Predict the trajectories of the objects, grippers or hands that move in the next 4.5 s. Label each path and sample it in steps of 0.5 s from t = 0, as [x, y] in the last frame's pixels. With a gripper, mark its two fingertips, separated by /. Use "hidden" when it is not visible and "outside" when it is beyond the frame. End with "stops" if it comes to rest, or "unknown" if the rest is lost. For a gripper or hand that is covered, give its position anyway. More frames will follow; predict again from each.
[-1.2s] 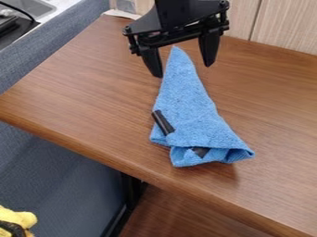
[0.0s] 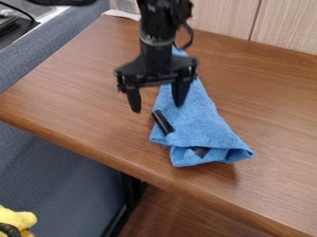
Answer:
blue cloth with black tape: [195, 117] [193, 116] [190, 116] [190, 117] [195, 115] [203, 115] [212, 113] stops
black robot gripper: [137, 112]/[179, 106] [134, 117]/[174, 112] [137, 118]/[167, 115] [147, 117]/[160, 115] [156, 108]/[162, 108] [193, 74]/[199, 73] [228, 70]/[234, 69] [226, 77]/[241, 74] [225, 85]/[249, 79] [223, 91]/[255, 83]

